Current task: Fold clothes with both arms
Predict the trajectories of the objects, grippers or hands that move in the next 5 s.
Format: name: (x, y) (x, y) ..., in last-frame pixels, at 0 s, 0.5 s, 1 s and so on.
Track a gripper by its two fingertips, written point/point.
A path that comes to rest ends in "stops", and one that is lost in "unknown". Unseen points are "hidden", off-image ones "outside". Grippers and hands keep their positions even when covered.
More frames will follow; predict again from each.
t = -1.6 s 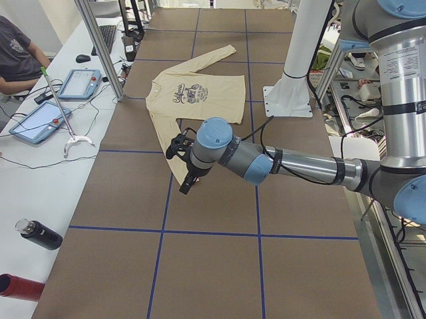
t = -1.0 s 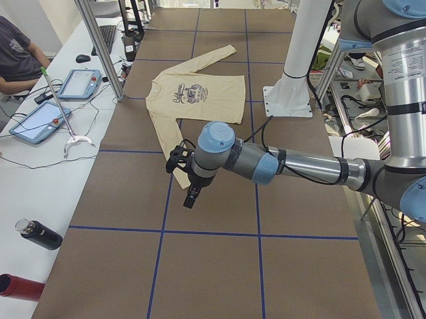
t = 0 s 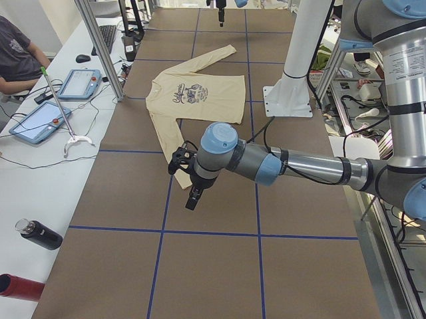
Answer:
robot's left gripper: (190, 206)/(199, 185) (191, 205)/(200, 183) (191, 203)/(200, 181) (191, 201)/(200, 180) (190, 198)/(200, 177) stops
robot's right gripper: (222, 27)/(223, 22) (226, 36)/(228, 32) (226, 42)/(229, 38) (227, 45)/(230, 41) (228, 46)/(231, 42) (230, 47)/(233, 43) (233, 46)/(233, 46) (234, 44)/(234, 44) (233, 45)/(233, 45) stops

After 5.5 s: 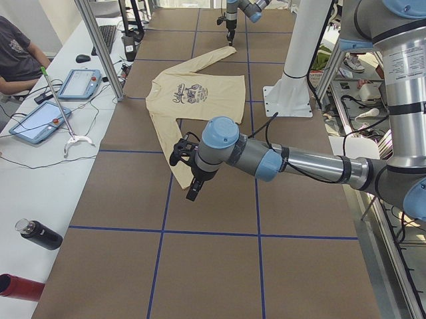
robot's left gripper: (190, 197)/(200, 176) (191, 197)/(200, 176) (191, 192)/(201, 172) (191, 189)/(202, 169) (191, 190)/(202, 169) (191, 190)/(201, 169) (191, 188)/(201, 167) (190, 178)/(197, 158) (178, 185)/(184, 167) (179, 190)/(184, 173) (182, 189)/(186, 179)
robot's right gripper: (231, 46)/(231, 46) (230, 44)/(230, 44) (216, 42)/(216, 42) (195, 41)/(195, 41) (177, 59)/(177, 59) (166, 84)/(166, 84) (166, 99)/(167, 98) (162, 97)/(170, 92) (171, 73)/(181, 70) (182, 52)/(189, 49) (186, 47)/(193, 44)

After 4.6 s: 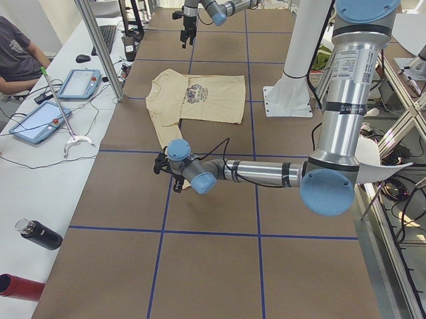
cream long-sleeve printed shirt: (189, 106) (189, 106) (189, 106) (189, 105) (190, 103) (191, 101) (192, 98) stops
robot's left gripper: (180, 189)/(185, 174) (183, 189)/(186, 180) (184, 190)/(186, 183) (185, 181)/(185, 181) (182, 134)/(182, 134) (179, 85)/(179, 85) (176, 60)/(176, 60) (182, 60)/(182, 60) (184, 59)/(184, 59) (185, 57)/(182, 50) (195, 63)/(190, 49)
robot's right gripper: (184, 49)/(191, 46) (186, 47)/(193, 44) (186, 47)/(193, 44) (186, 46)/(193, 43) (188, 42)/(194, 39) (194, 39)/(198, 34) (197, 39)/(202, 34) (199, 40)/(203, 34) (200, 40)/(204, 34) (200, 40)/(204, 34) (206, 50)/(212, 46)

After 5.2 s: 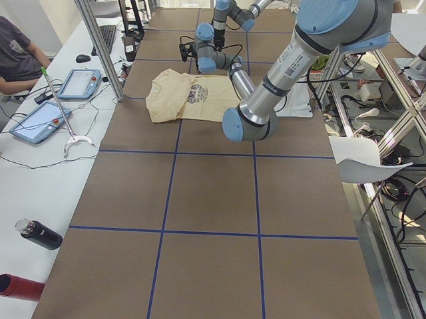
robot's left gripper: (197, 71)/(194, 57) (199, 87)/(197, 72) (199, 90)/(198, 75) (200, 90)/(198, 75) (199, 91)/(198, 76) (200, 93)/(198, 78) (217, 109)/(214, 96) (237, 120)/(233, 108) (241, 122)/(237, 112) (241, 122)/(238, 114) (241, 123)/(238, 116)
robot's right gripper: (212, 58)/(219, 54) (232, 71)/(240, 68) (239, 76)/(247, 72) (241, 77)/(248, 74) (242, 78)/(247, 75) (244, 75)/(244, 75) (245, 71)/(245, 71) stops

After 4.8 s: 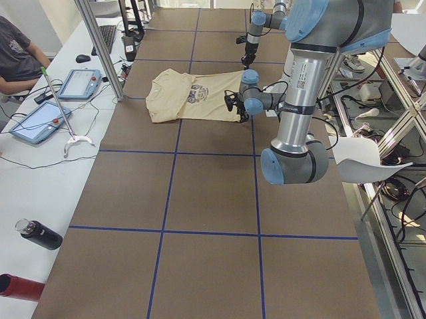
cream long-sleeve printed shirt: (194, 96) (194, 96) (195, 95) (205, 94) (209, 94) (205, 96) (202, 97) (198, 97) (194, 97) stops
robot's left gripper: (241, 122)/(238, 114) (240, 121)/(239, 117) (241, 116)/(241, 116) (254, 112)/(254, 112) (263, 106)/(263, 106) (255, 95)/(255, 95) (217, 96)/(217, 96) (189, 105)/(189, 105) (177, 112)/(177, 112) (170, 117)/(170, 117) (170, 120)/(170, 120)
robot's right gripper: (246, 71)/(246, 71) (246, 71)/(246, 71) (246, 70)/(246, 70) (255, 65)/(255, 65) (261, 61)/(261, 61) (253, 58)/(253, 58) (224, 56)/(224, 56) (202, 59)/(202, 59) (191, 66)/(191, 66) (184, 71)/(184, 71) (180, 71)/(180, 71)

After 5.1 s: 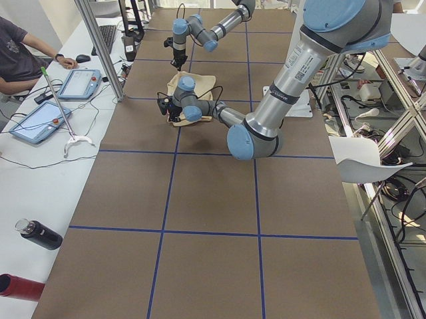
cream long-sleeve printed shirt: (191, 98) (191, 98) (191, 98) (191, 98) (191, 98) (191, 98) (191, 98) (201, 94) (211, 91) (221, 87) (225, 86)
robot's left gripper: (170, 120)/(170, 120) (171, 120)/(171, 120) (170, 121)/(169, 118) (165, 117)/(163, 111) (165, 114)/(164, 107) (166, 115)/(164, 109) (164, 119)/(163, 113) (163, 124)/(163, 118) (164, 124)/(163, 118) (166, 121)/(166, 115) (176, 113)/(175, 106)
robot's right gripper: (180, 71)/(180, 71) (178, 72)/(178, 72) (176, 72)/(177, 71) (176, 72)/(182, 69) (195, 72)/(202, 70) (208, 77)/(215, 75) (211, 79)/(217, 77) (213, 78)/(214, 78) (219, 73)/(219, 73) (252, 71)/(252, 71) (265, 71)/(269, 67)

